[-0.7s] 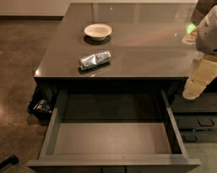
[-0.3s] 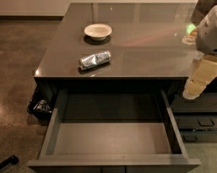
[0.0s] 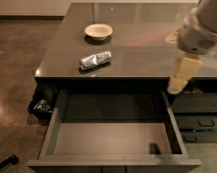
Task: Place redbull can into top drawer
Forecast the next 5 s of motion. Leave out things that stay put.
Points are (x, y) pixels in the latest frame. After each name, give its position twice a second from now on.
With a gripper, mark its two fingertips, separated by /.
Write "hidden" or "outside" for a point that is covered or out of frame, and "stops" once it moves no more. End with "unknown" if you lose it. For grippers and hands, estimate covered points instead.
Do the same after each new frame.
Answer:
robot gripper with yellow fingers: (166, 40)/(173, 92) (138, 38)/(148, 83) (127, 36)/(137, 78) (121, 34)/(133, 75) (114, 32)/(126, 71) (106, 35)/(120, 71) (98, 38)/(114, 72) (93, 42)/(109, 72) (94, 48)/(107, 71) (95, 53)/(105, 69) (95, 54)/(102, 66)

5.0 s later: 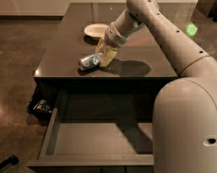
silver Red Bull can: (94, 61) (96, 66) (98, 68) (102, 68) (107, 76) (106, 88) (99, 102) (99, 110) (99, 119) (97, 128) (94, 130)
robot gripper with yellow fingers: (95, 54)/(102, 66) (99, 59)/(105, 72) (102, 61)/(107, 74) (105, 61)/(111, 75) (111, 68)/(116, 83) (112, 80)/(115, 97) (104, 95)/(107, 111) (105, 102)/(107, 118) (104, 112)/(106, 127) (101, 120)/(104, 135) (98, 123)/(100, 138)

